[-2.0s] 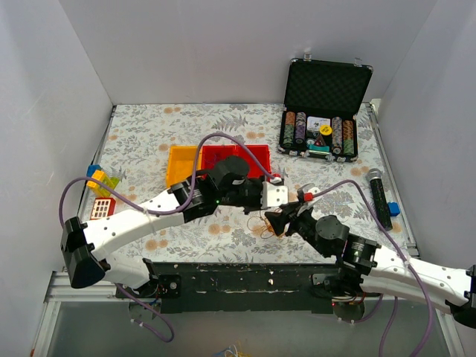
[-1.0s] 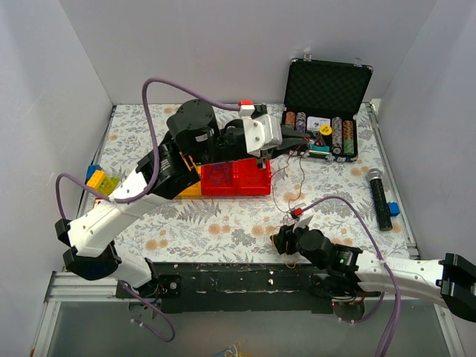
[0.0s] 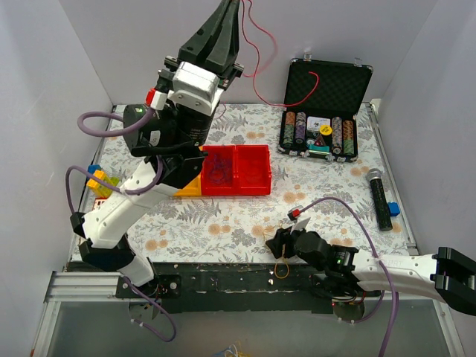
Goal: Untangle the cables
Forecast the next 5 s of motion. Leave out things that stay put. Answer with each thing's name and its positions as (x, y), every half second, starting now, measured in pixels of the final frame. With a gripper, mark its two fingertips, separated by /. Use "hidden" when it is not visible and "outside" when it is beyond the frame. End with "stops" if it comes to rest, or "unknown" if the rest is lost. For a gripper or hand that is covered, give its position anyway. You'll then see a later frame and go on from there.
thin red cable: (268, 63) (266, 89) (264, 114) (264, 133) (267, 142) (267, 142) (265, 134) (261, 137) (257, 152) (253, 168) (252, 172)
robot's left gripper: outside (273, 85)/(275, 87) (251, 83)/(253, 84) (247, 89)/(249, 90) (251, 104)/(253, 105) (253, 101)/(255, 103) (253, 92)/(254, 94) (250, 90)/(252, 91) (248, 113)/(250, 114) (246, 132)/(248, 133) (249, 144)/(250, 145)

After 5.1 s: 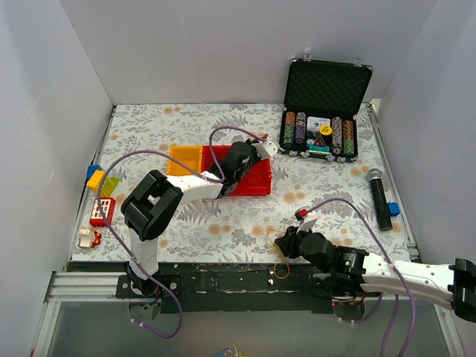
long yellow cable: (277, 253) (278, 253) (279, 252) (276, 241) (272, 238) (266, 237) (263, 240) (261, 237) (263, 228) (259, 193) (246, 150)
coiled yellow cable: (277, 241) (277, 241) (279, 240) (276, 233) (272, 231) (264, 232) (263, 233) (262, 238) (262, 236) (254, 218) (255, 212)
robot's left gripper: (249, 144)/(250, 146) (251, 150)/(253, 153) (247, 141)/(261, 162) (253, 147)/(266, 176) (264, 208)/(263, 233) (266, 212)/(265, 229) (266, 216)/(266, 218) (265, 211)/(265, 213) (274, 197)/(274, 199) (281, 132)/(282, 135) (243, 56)/(246, 60)
robot's right gripper: (276, 240)/(281, 238) (277, 240)/(282, 238) (278, 239)/(284, 237) (276, 231)/(281, 229) (269, 230)/(274, 228) (262, 227)/(266, 225) (259, 229)/(269, 222) (266, 223)/(281, 214) (250, 228)/(261, 220) (252, 240)/(260, 234) (257, 244)/(264, 240)

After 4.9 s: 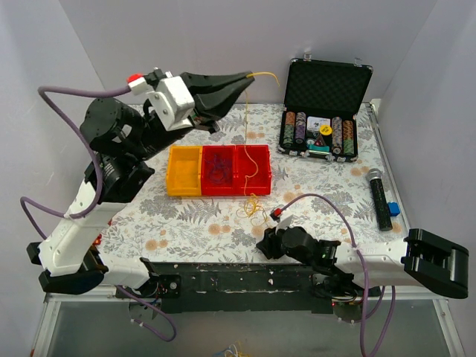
long yellow cable: (251, 155) (216, 136) (205, 153) (212, 155) (213, 160) (198, 178) (182, 195) (191, 215) (211, 230) (212, 238) (213, 239)
coiled yellow cable: (254, 210) (263, 223) (264, 236) (253, 239) (245, 241) stops
robot's left gripper: (252, 71)/(255, 75) outside outside outside outside outside outside (181, 99)/(183, 101) (206, 178)/(207, 182) (220, 204)/(218, 217) (226, 214)/(217, 238)
robot's right gripper: (257, 244)/(264, 240) (262, 244)/(263, 243) (262, 248)/(269, 244) (252, 231)/(264, 219) (238, 237)/(251, 221) (237, 240)/(247, 230) (260, 246)/(270, 238) (257, 232)/(264, 226) (251, 241)/(262, 231) (248, 244)/(258, 234) (250, 243)/(259, 234)

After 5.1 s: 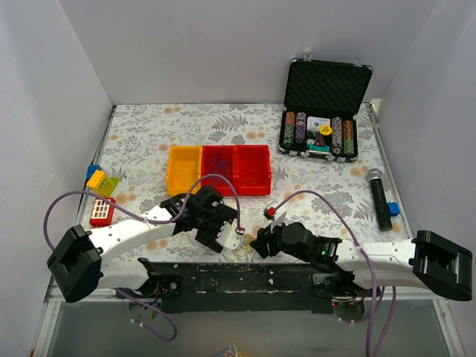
long yellow cable: (213, 239) (216, 238) (218, 237) (222, 236) (223, 207) (211, 150) (188, 127) (187, 154) (185, 168) (184, 172) (186, 173)
robot's left gripper: (227, 216)/(217, 238) (220, 221)/(214, 231) (217, 227)/(216, 229) (225, 214)/(224, 216) (223, 211)/(223, 213) (189, 137)/(190, 138) (176, 125)/(177, 126) (177, 144)/(178, 145) (182, 169)/(184, 169) (183, 162)/(192, 168) (182, 130)/(206, 143)
robot's right gripper: (250, 243)/(259, 234) (250, 241)/(260, 233) (252, 240)/(261, 232) (244, 238)/(258, 225) (233, 233)/(246, 221) (246, 230)/(261, 219) (251, 234)/(264, 225) (252, 236)/(265, 226) (254, 236)/(267, 227) (254, 238)/(269, 228) (244, 243)/(257, 233)

